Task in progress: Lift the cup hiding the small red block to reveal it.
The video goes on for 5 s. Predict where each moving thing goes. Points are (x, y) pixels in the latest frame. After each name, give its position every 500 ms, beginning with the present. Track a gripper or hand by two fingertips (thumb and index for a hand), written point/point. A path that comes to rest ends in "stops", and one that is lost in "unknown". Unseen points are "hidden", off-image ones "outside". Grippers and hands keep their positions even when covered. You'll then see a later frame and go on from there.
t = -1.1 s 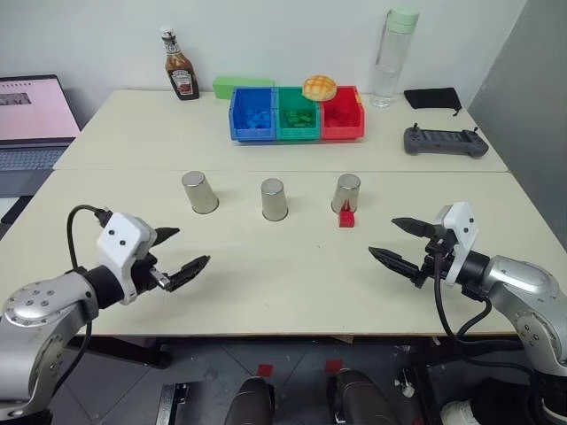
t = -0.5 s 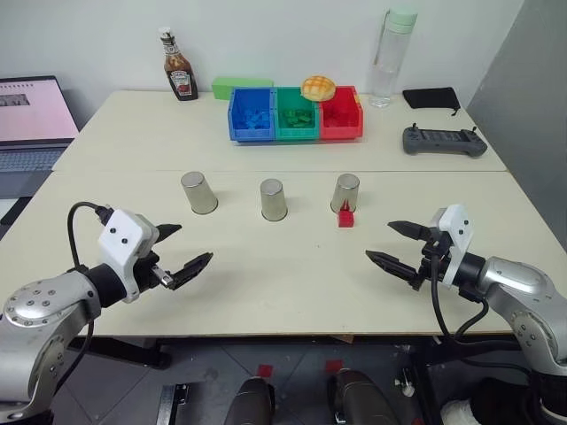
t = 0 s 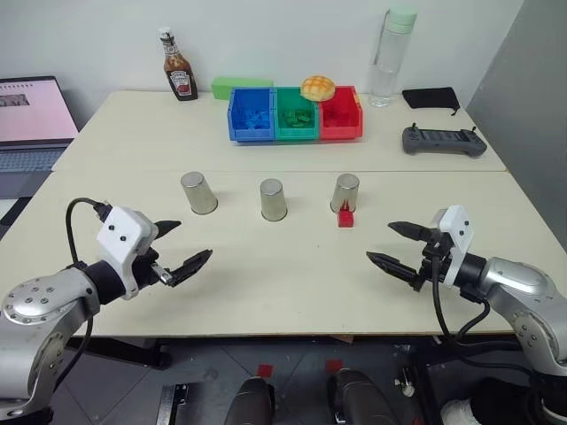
steel cup: (346, 193) (346, 193) (345, 193) (345, 197) (339, 208) (268, 198) stops
steel cup: (273, 199) (273, 199) (273, 199) (273, 199) (282, 199) (338, 199) stops
left gripper: (182, 222)/(213, 250) (182, 223)/(212, 251) (183, 229)/(212, 256) (183, 230)/(212, 257) (183, 231)/(212, 258) (184, 228)/(213, 256) (187, 224)/(216, 250) (212, 208)/(242, 230) (245, 190)/(273, 208) (262, 180)/(288, 196) (264, 183)/(287, 194)
right gripper: (387, 225)/(366, 252) (387, 225)/(366, 254) (386, 226)/(366, 255) (386, 230)/(366, 261) (386, 232)/(367, 262) (386, 230)/(365, 260) (379, 224)/(359, 252) (359, 216)/(340, 245) (345, 216)/(325, 248) stops
hand on the left: outside outside (523, 171)/(516, 161) (354, 203)/(327, 194) (350, 214)/(320, 206) (276, 204)/(245, 193) outside outside outside outside outside
hand on the right: outside outside outside outside (277, 186)/(255, 196) (330, 190)/(319, 192) outside outside outside outside outside

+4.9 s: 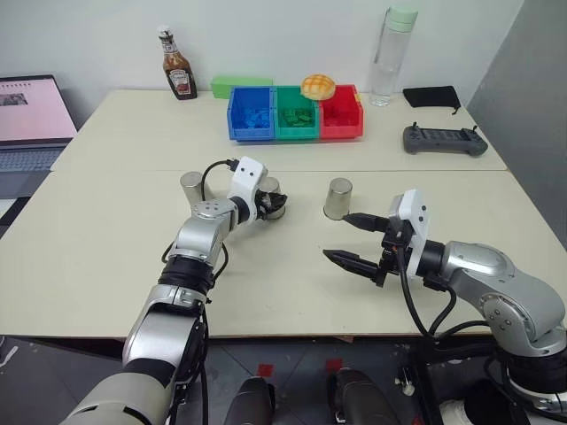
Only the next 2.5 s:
steel cup: (271, 198) (266, 178) (223, 190) (209, 205) (207, 214) (205, 222)
left gripper: (265, 185)/(287, 197) (258, 168)/(284, 177) (214, 177)/(242, 187) (198, 189)/(229, 199) (195, 194)/(227, 205) (192, 199)/(224, 211)

